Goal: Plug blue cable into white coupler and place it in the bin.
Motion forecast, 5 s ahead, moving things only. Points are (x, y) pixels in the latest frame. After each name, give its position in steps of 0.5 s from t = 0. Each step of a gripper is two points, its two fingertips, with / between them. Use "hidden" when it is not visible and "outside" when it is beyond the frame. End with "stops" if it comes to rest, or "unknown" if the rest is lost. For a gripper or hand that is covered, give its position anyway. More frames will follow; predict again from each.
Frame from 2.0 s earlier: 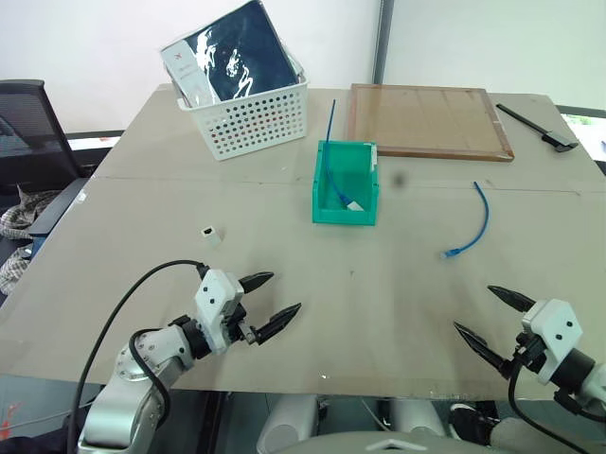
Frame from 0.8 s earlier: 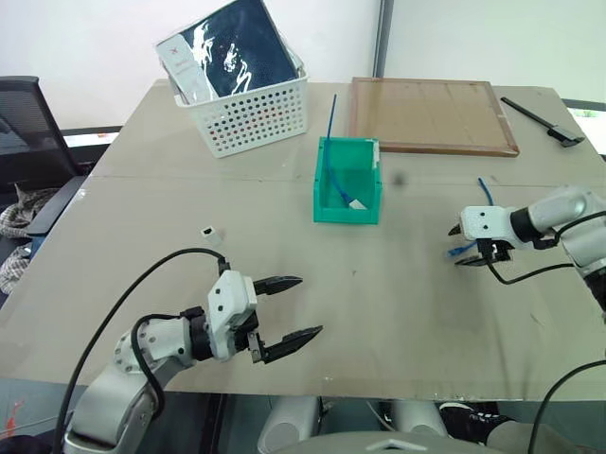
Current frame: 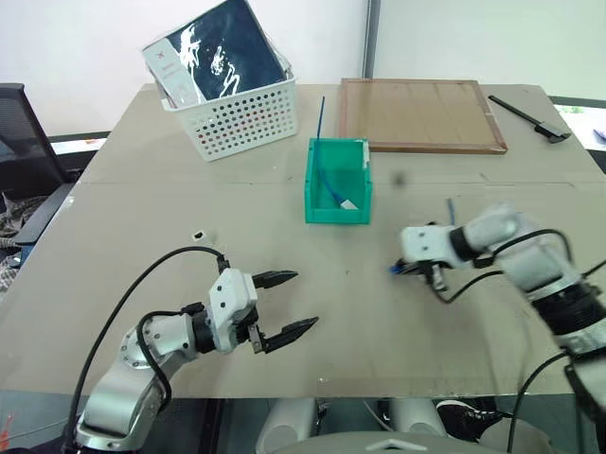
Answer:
blue network cable: (437, 244) (406, 247) (414, 251) (415, 251) (418, 253) (437, 211) (450, 194) (445, 196) stops
left gripper: (298, 273)/(319, 318) (289, 265)/(308, 305) (320, 258)/(333, 301) (361, 248)/(370, 288) (367, 271)/(369, 277) (380, 232)/(382, 239) (383, 221)/(385, 229) stops
right gripper: (396, 264)/(396, 272) (356, 242)/(359, 275) (400, 253)/(386, 301) (455, 269)/(427, 309) (464, 285)/(433, 324) (429, 260)/(400, 276) (389, 216)/(385, 223) (381, 211)/(379, 219) stops

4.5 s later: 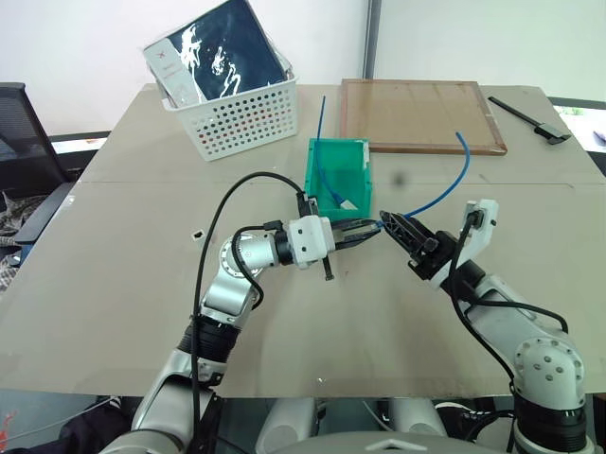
blue network cable: (442, 194) (441, 195) (441, 195) (441, 195) (443, 193) (437, 191) (433, 191) (420, 186) (381, 166) (330, 174) (316, 189)
small white coupler: (201, 239) (201, 239) (201, 239) (200, 240) (198, 240) (198, 240) (199, 240) (224, 245) (292, 255) (335, 261) (336, 262)
left gripper: (380, 221)/(382, 230) (380, 222)/(382, 231) (380, 223)/(382, 231) (358, 221)/(364, 234) (303, 216)/(320, 238) (195, 212)/(223, 231) (186, 232)/(206, 245) (227, 239)/(238, 248) (296, 250)/(305, 261) (338, 257)/(345, 270) (340, 258)/(347, 271)
right gripper: (382, 210)/(381, 217) (380, 209)/(380, 216) (379, 208)/(379, 216) (381, 209)/(380, 216) (382, 212)/(381, 218) (377, 213)/(375, 219) (374, 216)/(372, 220) (369, 220)/(367, 225) (353, 222)/(350, 230) (334, 232)/(332, 241) (327, 241)/(325, 251)

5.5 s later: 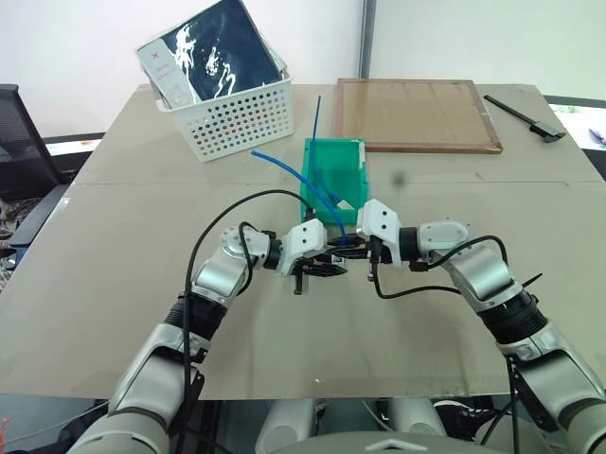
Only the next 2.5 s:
blue network cable: (318, 192) (299, 216) (297, 214) (283, 196) (283, 110) (297, 135)
small white coupler: (337, 262) (337, 262) (338, 264) (333, 246) (334, 180) (339, 188)
left gripper: (341, 258)/(347, 271) (341, 258)/(347, 271) (342, 260)/(349, 272) (339, 244)/(345, 253) (341, 179)/(346, 185) (323, 151)/(332, 156)
right gripper: (329, 242)/(327, 252) (320, 249)/(317, 258) (323, 236)/(319, 266) (354, 216)/(338, 263) (435, 214)/(399, 253) (460, 213)/(417, 249)

